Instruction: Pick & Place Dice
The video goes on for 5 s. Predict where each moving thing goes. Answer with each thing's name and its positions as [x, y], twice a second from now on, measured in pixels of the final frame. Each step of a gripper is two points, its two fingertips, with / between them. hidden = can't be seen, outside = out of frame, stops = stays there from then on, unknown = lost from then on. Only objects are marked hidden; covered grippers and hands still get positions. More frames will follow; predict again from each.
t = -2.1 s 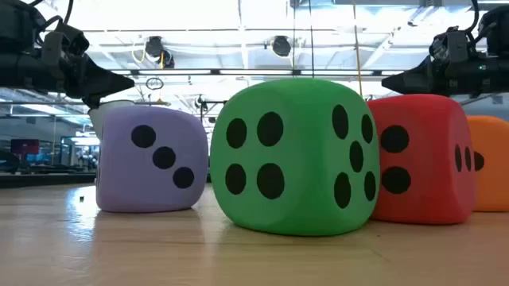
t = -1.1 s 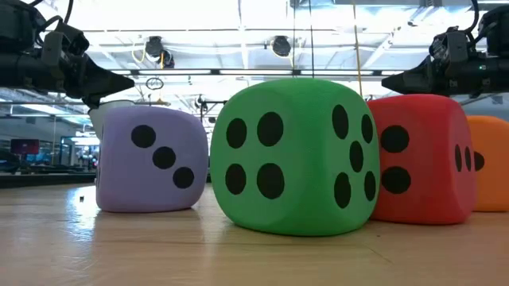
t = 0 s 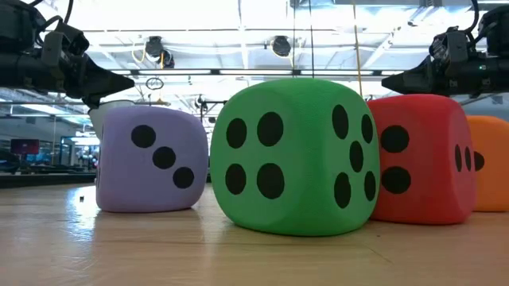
robot's left gripper: [133, 83]/[133, 82] [133, 83]/[133, 82] [133, 83]/[132, 82] [133, 83]/[132, 82] [133, 83]/[132, 82] [133, 83]/[132, 82] [130, 76]/[129, 74] [131, 66]/[130, 64] [134, 79]/[133, 77] [134, 84]/[134, 83] [134, 87]/[134, 85]
robot's right gripper: [383, 102]/[383, 102] [383, 102]/[383, 102] [383, 102]/[383, 102] [383, 102]/[383, 102] [383, 102]/[383, 102] [383, 101]/[383, 101] [383, 101]/[383, 101] [383, 101]/[383, 101] [384, 71]/[384, 71] [368, 35]/[367, 37] [375, 19]/[365, 33]

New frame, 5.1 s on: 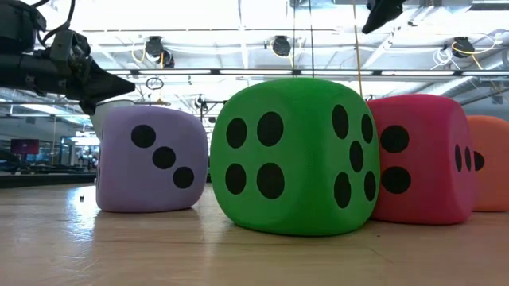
orange foam die: [482, 164] [482, 164] [482, 164] [478, 161] [461, 148] [443, 135] [442, 131] [477, 156] [462, 140] [456, 141] [465, 160]
robot's right gripper: [379, 14]/[365, 32] [427, 20]/[398, 54] [452, 53]/[410, 85] [464, 82]/[421, 108] [480, 133]/[429, 151] [452, 93]/[412, 123] [449, 83]/[409, 115] [482, 106]/[435, 138] [469, 95]/[421, 129] [452, 63]/[411, 101] [449, 89]/[406, 112]

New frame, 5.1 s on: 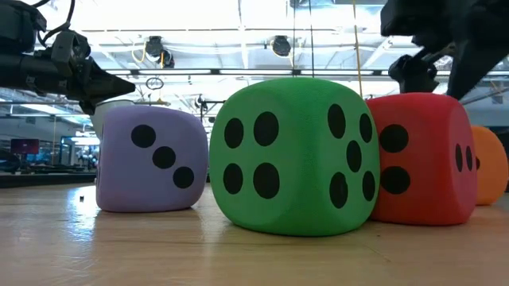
orange foam die: [467, 164] [467, 164] [459, 163] [400, 118] [345, 73] hidden hidden hidden hidden hidden hidden
robot's left gripper: [134, 89]/[134, 87] [136, 100]/[136, 99] stops
robot's right gripper: [452, 100]/[407, 119] [468, 133]/[419, 141] [462, 146]/[419, 151] [427, 94]/[394, 108] [331, 68]/[322, 69] [320, 126]/[316, 125] [322, 159]/[316, 153] [324, 160]/[317, 150] [326, 155]/[318, 146] [296, 79]/[295, 86] [330, 70]/[330, 76]

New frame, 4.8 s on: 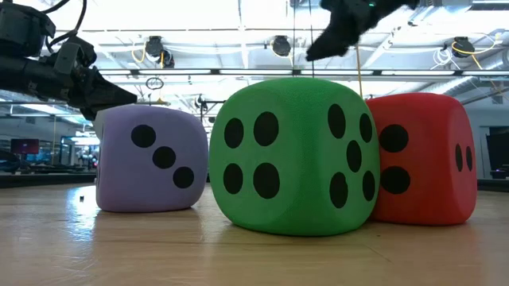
red foam die: [410, 159] [410, 159] [410, 159] [410, 159] [410, 159] [410, 159] [410, 159] [415, 157] [426, 152] [426, 153] [459, 157]
robot's right gripper: [309, 54]/[309, 59] [342, 89]/[341, 96] [343, 95]/[342, 102] [333, 73]/[332, 80] [329, 66]/[328, 73] [353, 26]/[337, 44] [375, 3]/[320, 62] [425, 64]/[336, 88] [443, 83]/[335, 102] [443, 111]/[343, 132] outside/[422, 148]

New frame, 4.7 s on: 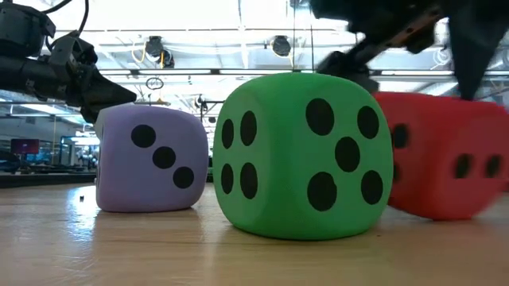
red foam die: [438, 155] [472, 159] [456, 161] [439, 164] [433, 164] [433, 163] [432, 163] [424, 162] [417, 163] [411, 165] [408, 165]
robot's right gripper: [483, 108]/[382, 141] outside/[430, 149] [421, 114]/[387, 132] [430, 100]/[411, 124] [439, 122]/[417, 133] [437, 134]/[416, 145] [444, 162]/[419, 170] [421, 146]/[405, 158] [410, 139]/[392, 151] [396, 121]/[379, 134] [420, 105]/[377, 115]

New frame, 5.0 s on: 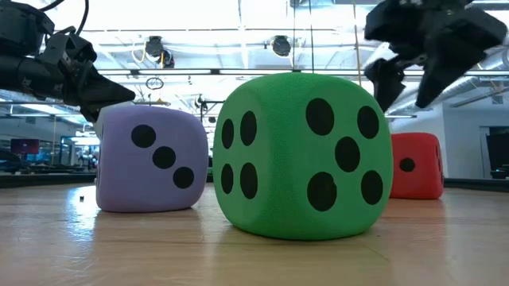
red foam die: [408, 165] [408, 165] [404, 165] [401, 165] [347, 112] hidden hidden hidden hidden hidden hidden
robot's left gripper: [134, 96]/[134, 95] [135, 98]/[135, 96] [135, 98]/[135, 97] [135, 98]/[135, 97] [135, 98]/[135, 97] [135, 98]/[135, 97] [135, 102]/[135, 100] [136, 105]/[135, 104] [141, 104]/[141, 102] [169, 96]/[170, 94] [224, 91]/[225, 89]
robot's right gripper: [420, 105]/[377, 115] [450, 121]/[386, 126] [435, 134]/[374, 134] [424, 159]/[366, 159] [367, 104]/[331, 106] [297, 104]/[290, 104] [285, 145]/[283, 140] [289, 148]/[283, 145] [286, 146]/[280, 143] stops

